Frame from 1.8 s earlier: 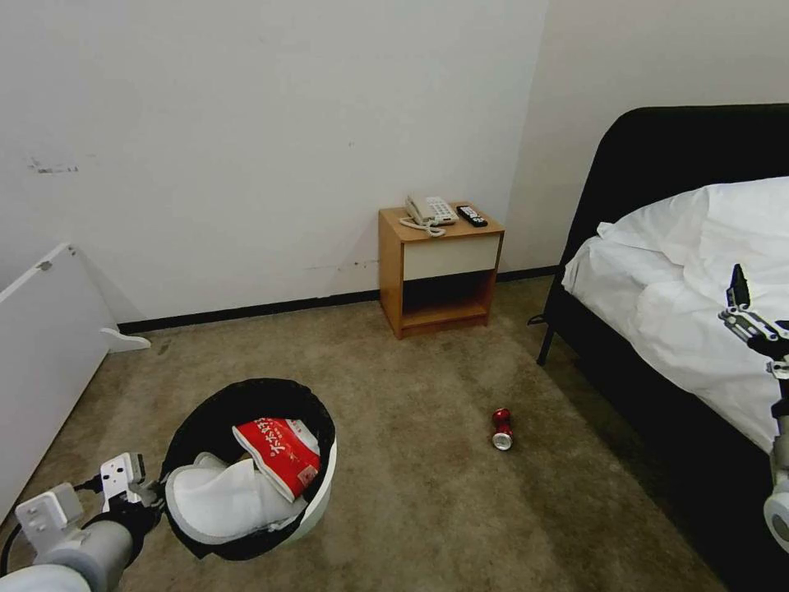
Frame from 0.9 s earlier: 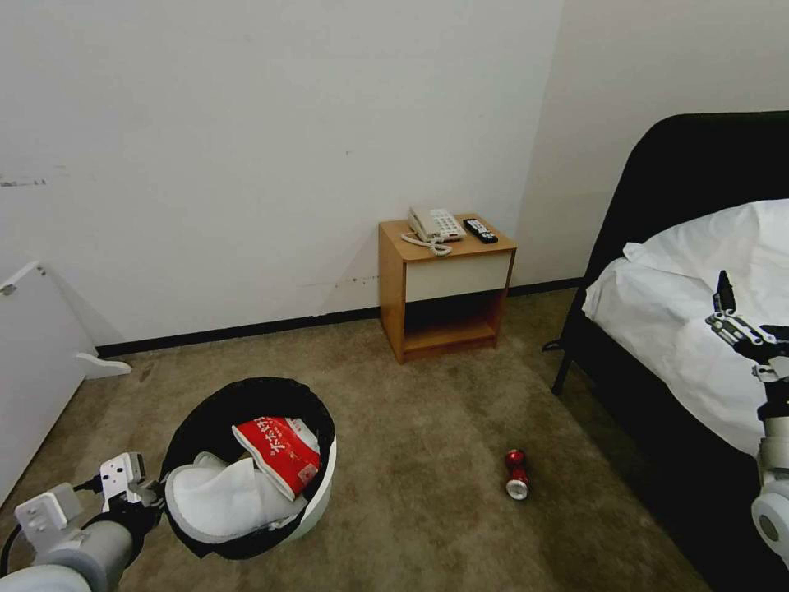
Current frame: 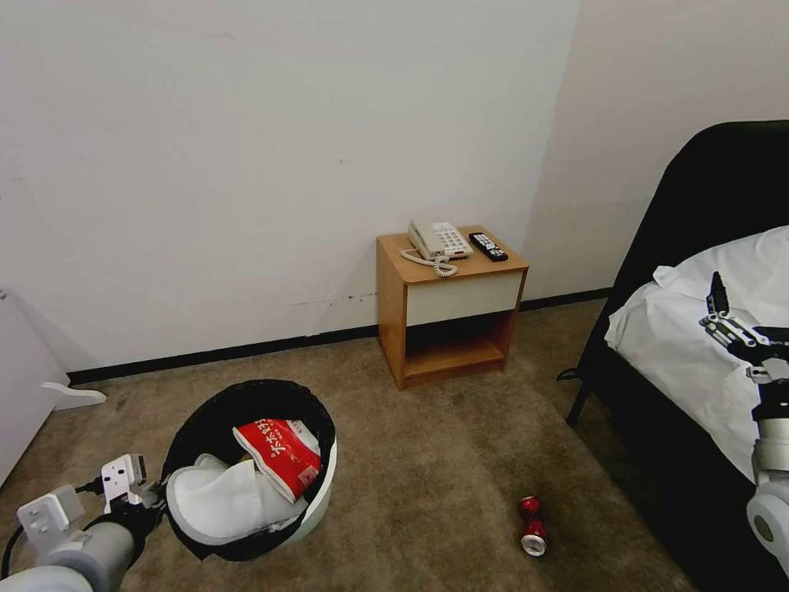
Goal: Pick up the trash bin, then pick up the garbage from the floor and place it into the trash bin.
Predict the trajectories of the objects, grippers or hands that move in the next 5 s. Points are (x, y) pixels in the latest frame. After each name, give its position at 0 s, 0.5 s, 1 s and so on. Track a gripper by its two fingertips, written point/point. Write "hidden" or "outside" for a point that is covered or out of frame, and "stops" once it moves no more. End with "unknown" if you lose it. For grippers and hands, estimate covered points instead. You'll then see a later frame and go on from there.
robot's right gripper: outside/(721, 279) outside/(719, 280) outside/(717, 281) (729, 312)/(655, 303) (562, 377)/(511, 374) (536, 423)/(488, 422) (534, 468)/(488, 469) (540, 494)/(494, 495) (549, 510)/(504, 508) (545, 506)/(501, 503) (553, 521)/(511, 519)

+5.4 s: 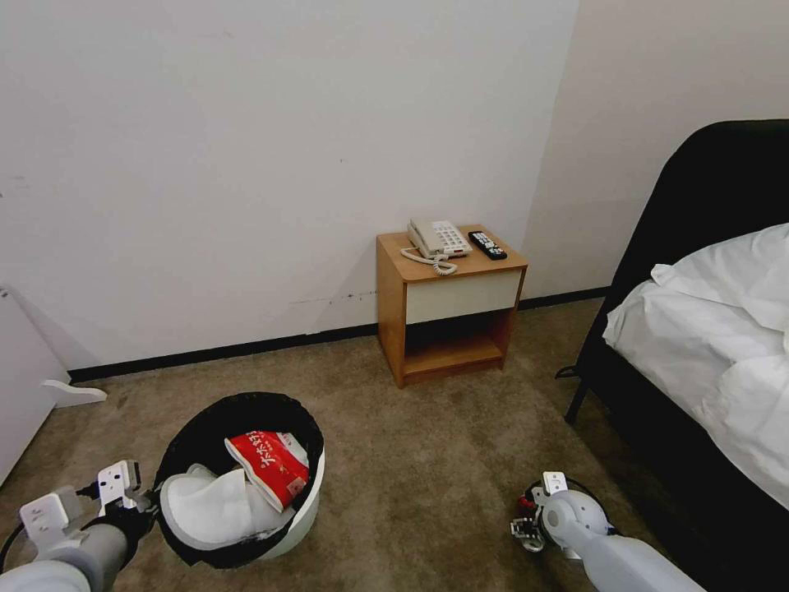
pale trash bin with black liner: (240, 481) (242, 481) (243, 482) (247, 480) (253, 475) stops
crushed red soda can: (531, 523) (533, 519) (535, 514) (521, 478) (466, 455) (419, 494) stops
robot's left gripper: (181, 477)/(182, 477) (181, 479)/(182, 479) (182, 480)/(183, 479) (185, 478)/(186, 477) (193, 473)/(194, 473) (198, 467)/(200, 467) (202, 465)/(203, 465) (199, 465)/(201, 465) stops
robot's right gripper: (557, 533)/(517, 531) (544, 532)/(514, 531) (543, 537)/(521, 536) (548, 511)/(525, 510) (488, 408)/(477, 409) (355, 337)/(355, 337) (342, 354)/(342, 354) (387, 351)/(370, 358) (455, 336)/(411, 353) (437, 321)/(394, 352) (434, 394)/(407, 435)

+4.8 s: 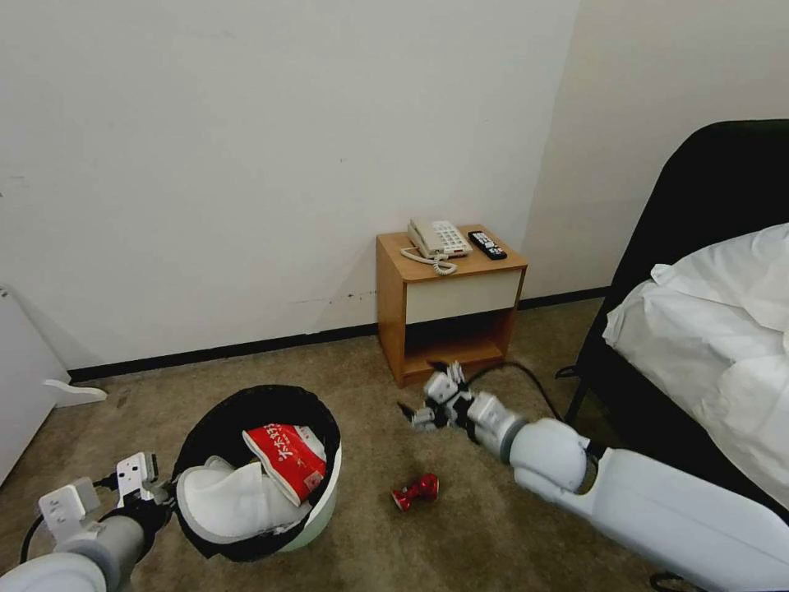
robot's left gripper: (199, 469)/(200, 468) (198, 472)/(199, 471) (197, 474)/(198, 473) (197, 478)/(198, 477) (195, 481)/(196, 481) stops
robot's right gripper: (430, 355)/(397, 394) (432, 413)/(408, 454) (440, 441)/(419, 483) (452, 452)/(438, 493) (445, 447)/(432, 487) (431, 448)/(418, 489) (422, 456)/(409, 497) (424, 461)/(411, 502) (423, 462)/(409, 502) (420, 465)/(406, 504) (412, 481)/(404, 505)

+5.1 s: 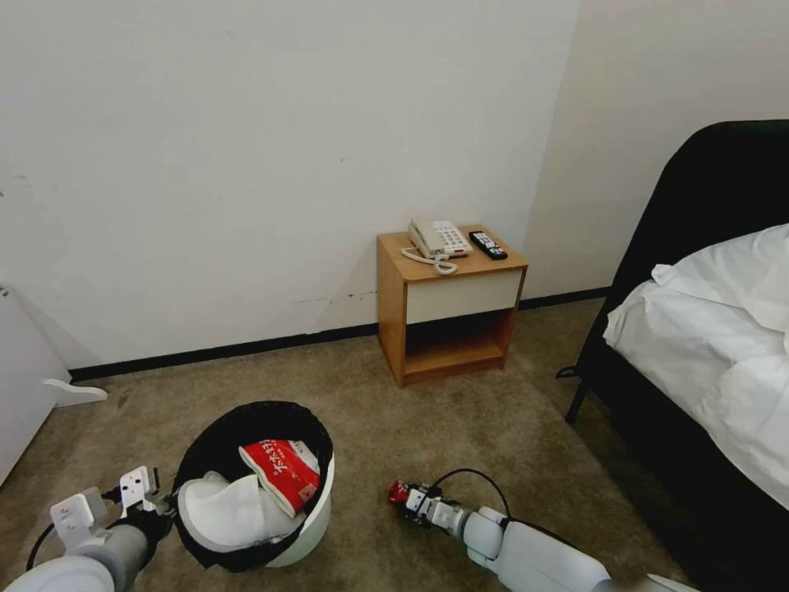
pale trash bin with black liner: (255, 487) (257, 485) (259, 483) (261, 481) (262, 476) (264, 472) (265, 467) stops
crushed red soda can: (411, 497) (418, 466) (426, 434) (399, 404) (322, 375) (244, 345) (244, 403) (259, 439) (272, 444) (285, 448) (297, 449)
robot's left gripper: (197, 484)/(198, 484) (199, 486)/(200, 486) (202, 484)/(203, 483) (203, 478)/(205, 478) (204, 472)/(205, 471) (206, 466)/(207, 466) (207, 460)/(208, 459) (207, 456)/(208, 456) (210, 457)/(211, 456) stops
robot's right gripper: (411, 486)/(405, 503) (414, 494)/(410, 503) (438, 460)/(433, 467) (426, 378)/(419, 385) (332, 284)/(322, 293) (256, 340)/(246, 352) (249, 401)/(240, 414) (267, 435)/(259, 448) (278, 456)/(270, 468) (297, 440)/(278, 467) (311, 410)/(275, 456)

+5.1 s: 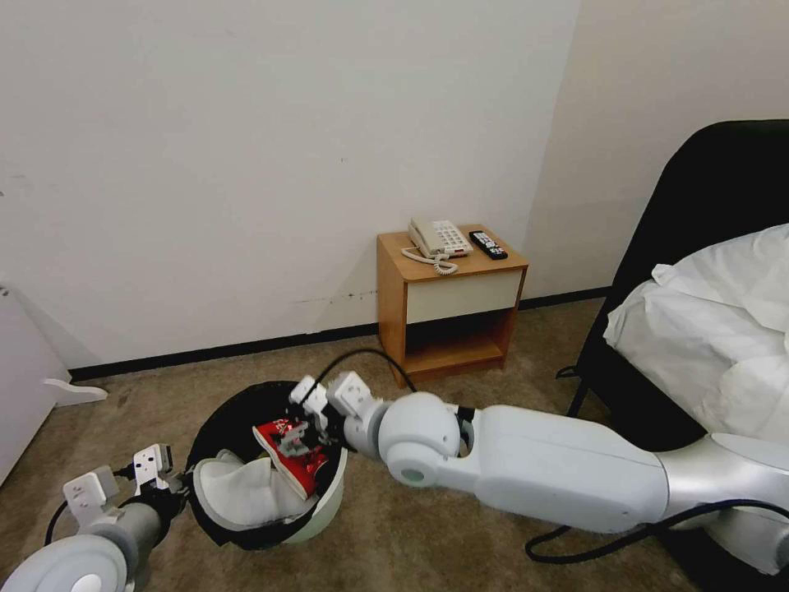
pale trash bin with black liner: (268, 466) (264, 467) (254, 476) (250, 491) (252, 507) (259, 520) (264, 522) stops
crushed red soda can: (300, 449) (297, 446) (294, 457) (291, 472) (289, 484) (292, 495) (296, 494) stops
robot's left gripper: (211, 462)/(212, 461) (208, 463)/(209, 463) (200, 465)/(201, 465) (191, 488)/(192, 487) (194, 506)/(195, 505) (201, 518)/(202, 517) (208, 519)/(219, 510) stops
robot's right gripper: (310, 402)/(275, 446) (304, 339)/(260, 383) (396, 193)/(338, 219) outside (739, 33)/(655, 29) (739, 51)/(657, 44) (743, 64)/(662, 59) (742, 70)/(662, 65) (736, 74)/(656, 68) stops

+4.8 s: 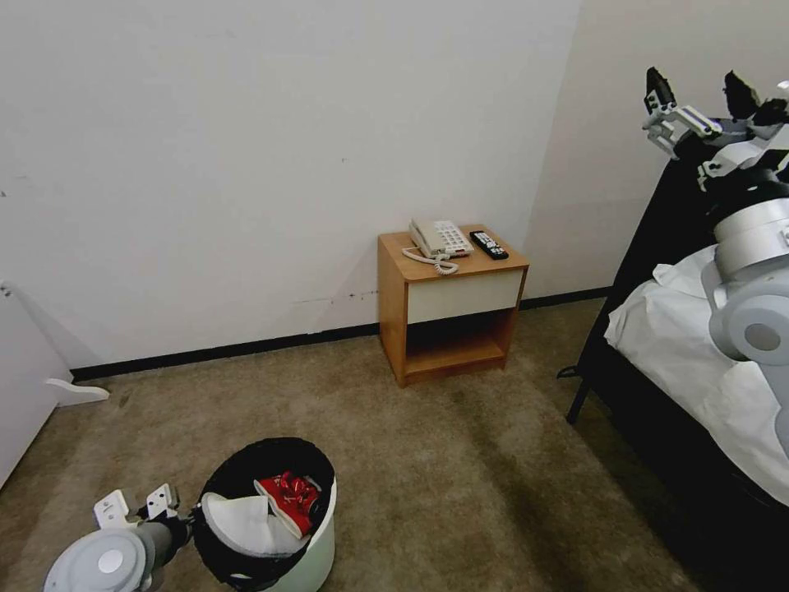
pale trash bin with black liner: (265, 522) (266, 521) (267, 521) (271, 516) (276, 511) (277, 499) (274, 475) (279, 458) (283, 457) (286, 459) (288, 460)
crushed red soda can: (298, 493) (299, 493) (299, 492) (303, 488) (307, 483) (310, 471) (313, 450) (322, 435) stops
robot's left gripper: (208, 520)/(221, 510) (212, 519)/(222, 511) (211, 519)/(221, 511) (218, 514)/(220, 513) (223, 512)/(224, 511) (225, 505)/(226, 504) (217, 478)/(218, 478) (220, 459)/(221, 458) (226, 452)/(227, 451) stops
robot's right gripper: (733, 81)/(655, 75) (736, 82)/(658, 75) (735, 86)/(658, 80) (737, 93)/(659, 87) (734, 96)/(657, 90) (736, 100)/(659, 94) (749, 138)/(671, 130) outside/(703, 215) (729, 315)/(642, 314) (672, 379)/(596, 373) (737, 389)/(647, 378)

